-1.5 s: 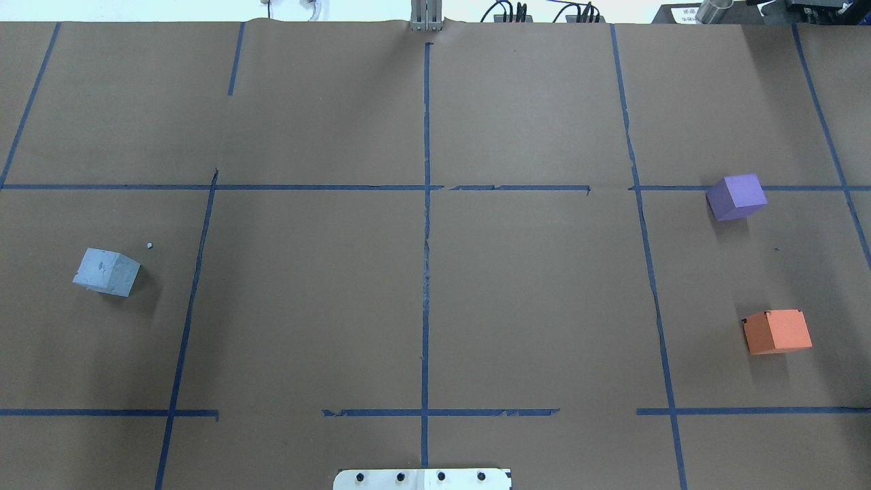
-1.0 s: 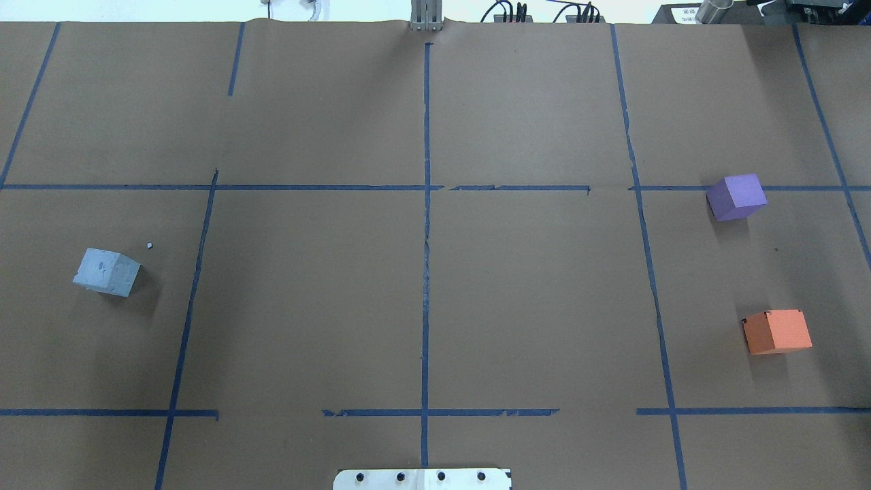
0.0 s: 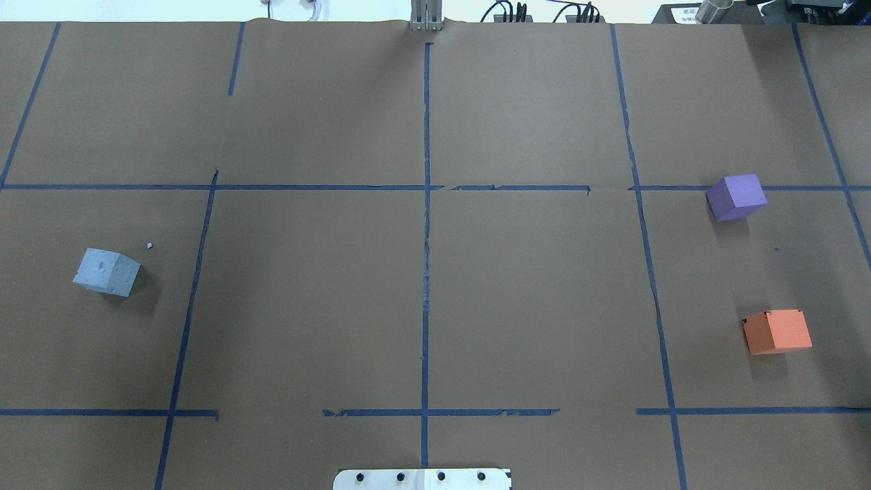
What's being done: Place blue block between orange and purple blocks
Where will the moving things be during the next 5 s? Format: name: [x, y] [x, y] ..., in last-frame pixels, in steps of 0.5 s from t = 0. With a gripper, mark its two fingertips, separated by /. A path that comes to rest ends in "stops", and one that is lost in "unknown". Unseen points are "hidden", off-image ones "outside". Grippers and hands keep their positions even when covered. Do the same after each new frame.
light blue block: [106, 272] [106, 272] [106, 272] [106, 272] [108, 273] [180, 270] [311, 264] [411, 278] [433, 277] stops
robot's left gripper: outside outside/[25, 244] [72, 263]/[122, 271] [74, 263]/[125, 271] [86, 260]/[134, 268] [162, 251]/[190, 251] [306, 254]/[335, 251] [407, 269]/[435, 267] [419, 270]/[446, 269] [407, 259]/[452, 257] [348, 227]/[402, 223]
robot's right gripper: outside outside outside outside outside outside outside outside outside [834, 203]/outside [662, 181]/[716, 191]

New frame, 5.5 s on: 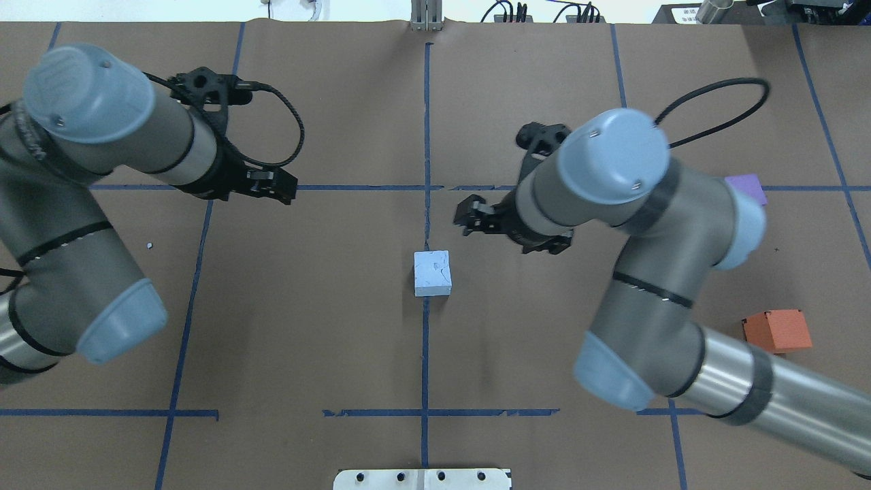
light blue block: [433, 274] [433, 274] [432, 274] [462, 270] [591, 257] [725, 248] [765, 244] [758, 248] stops
robot's left gripper: [231, 193]/[288, 197] [163, 176]/[221, 184] [161, 177]/[219, 184] [161, 177]/[219, 184] [161, 177]/[219, 184] [158, 179]/[216, 185] [158, 179]/[217, 182] [159, 179]/[218, 182] [159, 180]/[218, 183] [138, 188]/[196, 195] [9, 154]/[65, 177]
robot's right gripper: [469, 230]/[524, 246] [409, 243]/[461, 255] [404, 263]/[455, 266] [428, 269]/[457, 270] [569, 251]/[598, 252] [732, 244]/[762, 242] [748, 239]/[777, 238] [744, 244]/[771, 243] [736, 246]/[770, 245] [769, 227]/[824, 228] outside

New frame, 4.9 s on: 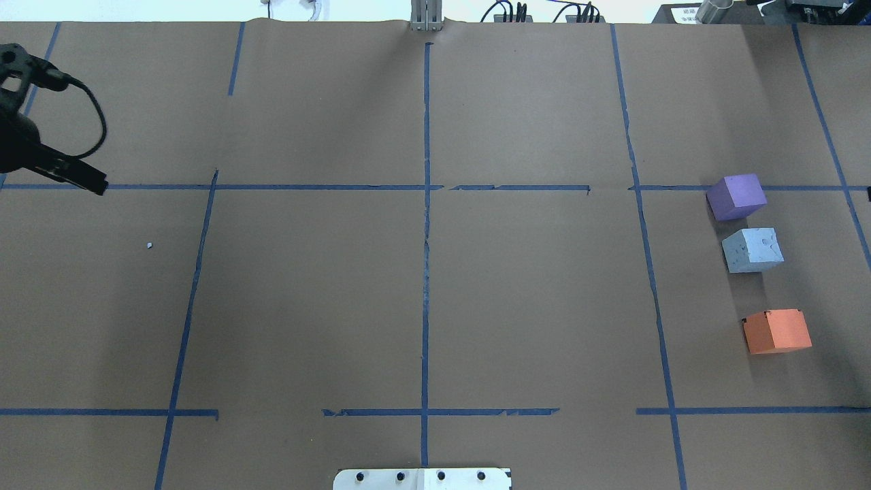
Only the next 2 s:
robot's left gripper: [41, 165]/[98, 186] outside outside outside outside

